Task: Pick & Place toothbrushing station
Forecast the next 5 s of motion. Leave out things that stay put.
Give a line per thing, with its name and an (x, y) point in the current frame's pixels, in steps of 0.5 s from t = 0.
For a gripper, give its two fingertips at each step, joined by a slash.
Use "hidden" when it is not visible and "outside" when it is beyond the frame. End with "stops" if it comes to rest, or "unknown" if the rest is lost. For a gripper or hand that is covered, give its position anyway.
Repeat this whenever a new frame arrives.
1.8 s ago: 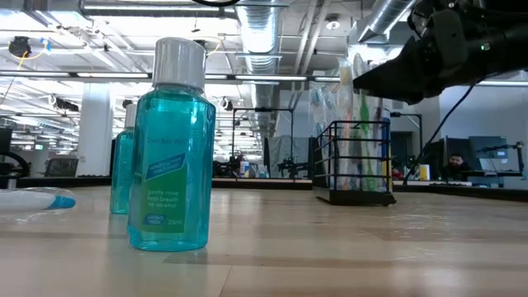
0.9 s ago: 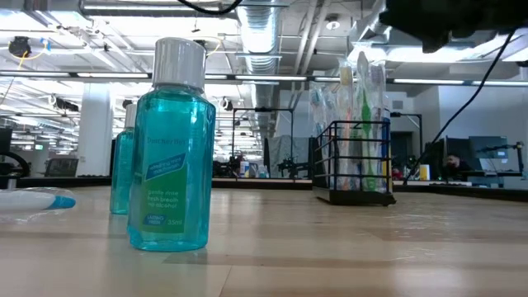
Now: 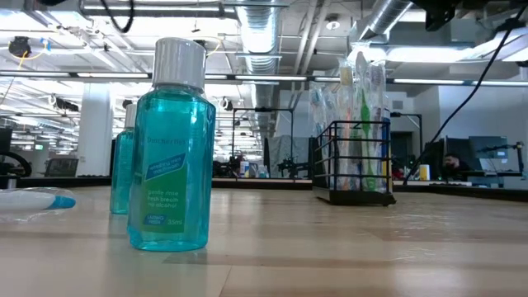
robot's left gripper: outside (26, 9)/(26, 8) outside (4, 128)/(4, 128) outside outside outside outside outside outside (1, 198)/(20, 198)
robot's right gripper: outside outside outside outside outside outside/(370, 2) outside/(370, 4) outside/(370, 5) stops

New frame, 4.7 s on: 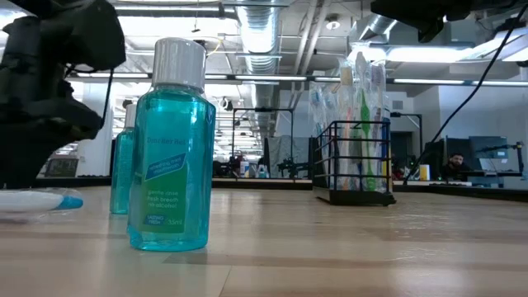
wrapped white and green toothbrush: hidden (10, 192) (17, 191) (27, 192) (65, 168) (101, 134) (156, 72) (214, 13) (279, 4) (330, 5) (347, 5)
wrapped white and blue toothbrush: (31, 201) (33, 202) (8, 202) (5, 202) (2, 201) (6, 196) stops
robot's left gripper: outside/(15, 198) (8, 198)/(24, 197) (21, 197)/(23, 197) (35, 196)/(35, 196) (105, 158)/(105, 158) (136, 111)/(136, 111) (176, 36)/(176, 36) outside outside outside outside
robot's right gripper: outside/(370, 8) outside/(370, 8) outside/(370, 11) outside/(370, 11) (374, 2)/(370, 14) (374, 3)/(371, 16) (374, 3)/(371, 15) outside outside outside outside

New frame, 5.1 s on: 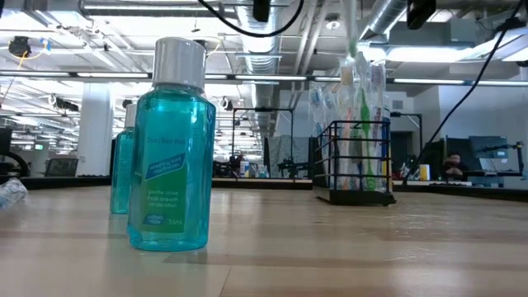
wrapped white and green toothbrush: (349, 5) (352, 5) (352, 5) (352, 5) (352, 8) (351, 10) (358, 15) (370, 20) (379, 31) (385, 41) (381, 55)
robot's right gripper: outside outside outside outside outside outside outside outside outside outside outside/(365, 0)

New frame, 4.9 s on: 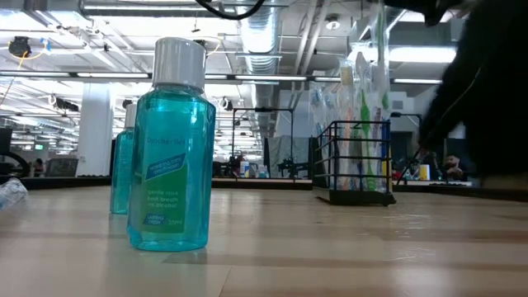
wrapped white and green toothbrush: (382, 50) (378, 76) (377, 86) (377, 97) (374, 110) (373, 118) stops
robot's right gripper: outside (368, 6)/(368, 7) (372, 32)/(372, 32) (365, 53)/(365, 53) (360, 71)/(360, 71) (359, 77)/(359, 78) (359, 77)/(359, 79) (359, 73)/(359, 78) (370, 25)/(369, 38) outside outside

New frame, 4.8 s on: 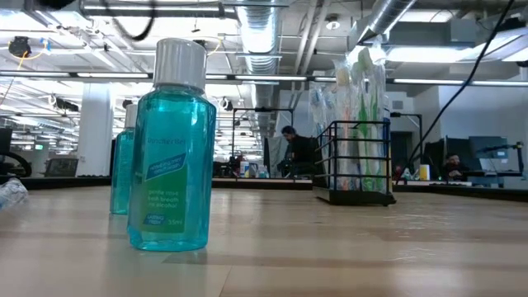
wrapped white and blue toothbrush: (7, 195) (7, 195) (7, 195) (7, 195) (7, 195) (7, 195) (7, 195) (9, 195) (15, 197) (35, 200) (66, 199)
robot's left gripper: outside (116, 5)/(116, 5) (100, 57)/(100, 57) (42, 66)/(42, 66) (14, 132)/(16, 132) (9, 158)/(21, 154) (2, 166)/(19, 157) (7, 166)/(25, 155) outside/(16, 155) (22, 196)/(44, 187) (63, 190)/(90, 175)

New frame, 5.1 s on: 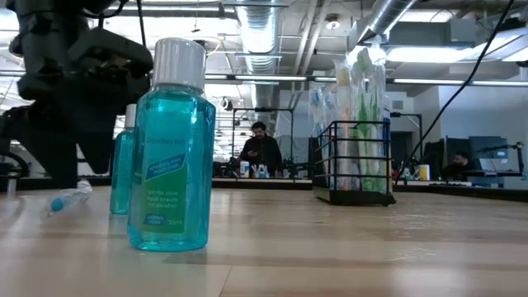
wrapped white and blue toothbrush: (69, 198) (78, 197) (86, 197) (96, 196) (96, 197) (96, 197) (95, 196) (93, 193) (98, 185) (114, 169) (137, 149)
robot's left gripper: (72, 189)/(100, 175) (67, 196)/(95, 188) (90, 197)/(119, 186) (117, 196)/(146, 180) (117, 193)/(143, 176) (113, 194)/(140, 176) (119, 191)/(135, 180) (121, 205)/(121, 205) (141, 165)/(141, 165) (149, 136)/(149, 136) (161, 101)/(161, 101)

